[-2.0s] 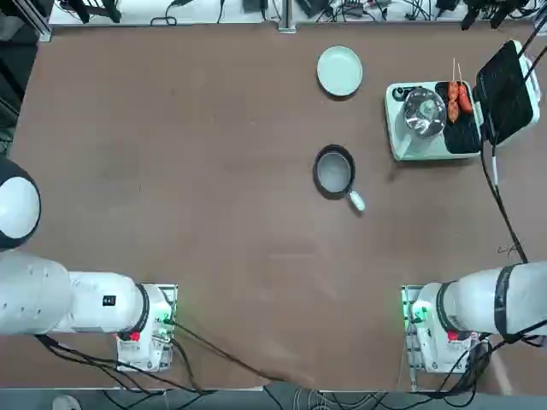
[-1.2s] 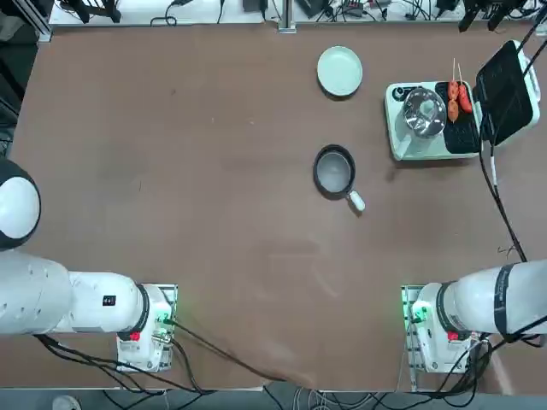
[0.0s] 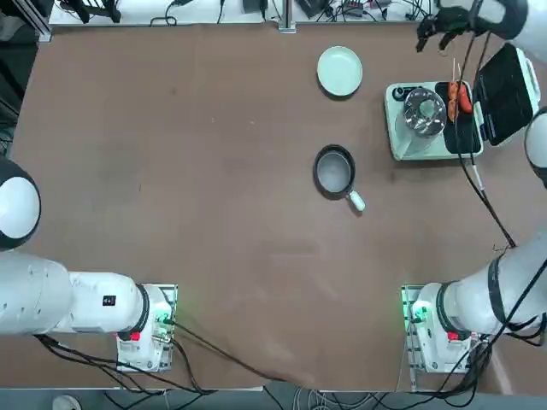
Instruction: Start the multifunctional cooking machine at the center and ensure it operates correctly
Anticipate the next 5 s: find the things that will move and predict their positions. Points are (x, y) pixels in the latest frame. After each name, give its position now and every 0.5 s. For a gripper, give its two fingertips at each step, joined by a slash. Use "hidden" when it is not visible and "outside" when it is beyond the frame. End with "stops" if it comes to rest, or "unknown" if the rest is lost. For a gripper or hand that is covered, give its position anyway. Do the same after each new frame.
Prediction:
right gripper: (419, 51)/(441, 50) (403, 64)/(425, 68) (393, 72)/(413, 80) (391, 76)/(409, 85) (391, 81)/(406, 90) (391, 83)/(406, 92) (391, 86)/(405, 93) (391, 88)/(405, 94) (391, 89)/(404, 95) stops

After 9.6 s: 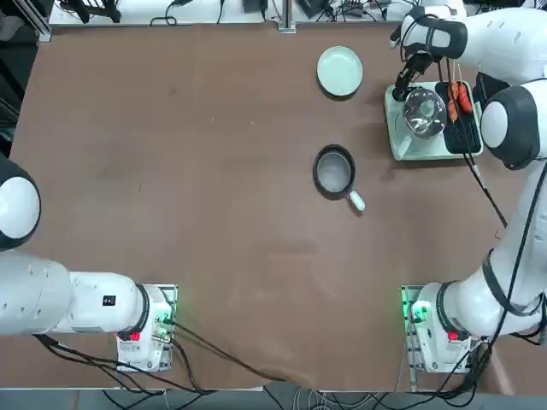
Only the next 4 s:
right gripper: (397, 96)/(401, 91) (399, 95)/(405, 87) (405, 84)/(415, 75) (412, 62)/(429, 53) (417, 38)/(439, 35) (420, 23)/(447, 23) (427, 21)/(455, 23) (434, 27)/(462, 27) (437, 32)/(466, 30)

